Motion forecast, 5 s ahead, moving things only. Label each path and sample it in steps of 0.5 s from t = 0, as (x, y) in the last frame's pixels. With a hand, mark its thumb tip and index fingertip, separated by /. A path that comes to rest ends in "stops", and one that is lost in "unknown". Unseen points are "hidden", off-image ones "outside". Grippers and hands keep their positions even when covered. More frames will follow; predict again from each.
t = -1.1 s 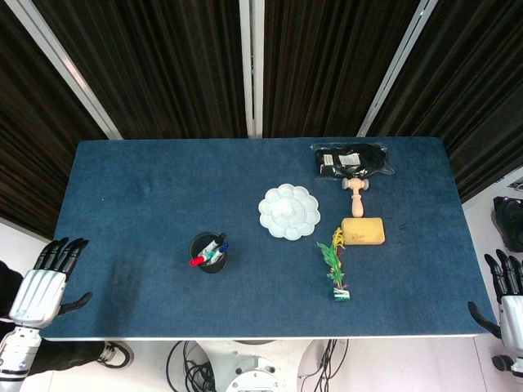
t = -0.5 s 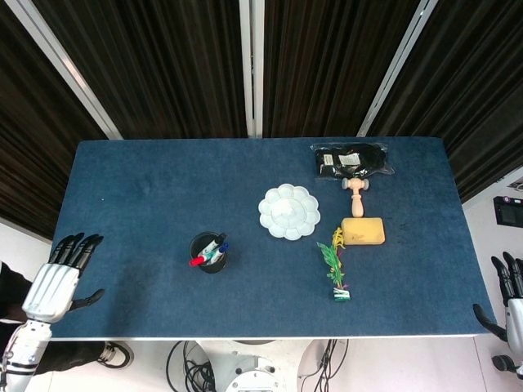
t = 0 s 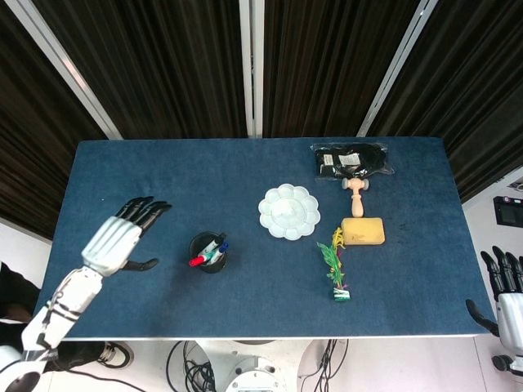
black-capped marker: (212, 246) (212, 246) (212, 246) (212, 246) (212, 246) (212, 246) (212, 245) (212, 242) (208, 233) (178, 214) (161, 220)
left robot hand: (158, 261)/(171, 205) (208, 255)/(234, 205) (214, 246)/(231, 215) (217, 243)/(226, 226) (221, 240)/(225, 233) (221, 239)/(224, 234) (221, 239)/(224, 234) (220, 237)/(222, 232) (211, 229)/(213, 224) (178, 211)/(178, 204) (163, 215)/(163, 210)
right robot hand: (467, 301)/(482, 252) (472, 301)/(486, 252) (474, 301)/(489, 252) (477, 301)/(492, 252) (478, 301)/(494, 252) (478, 300)/(495, 252) (479, 300)/(495, 251) (479, 299)/(495, 250) (477, 298)/(493, 249) (472, 298)/(486, 249) (472, 298)/(487, 249)

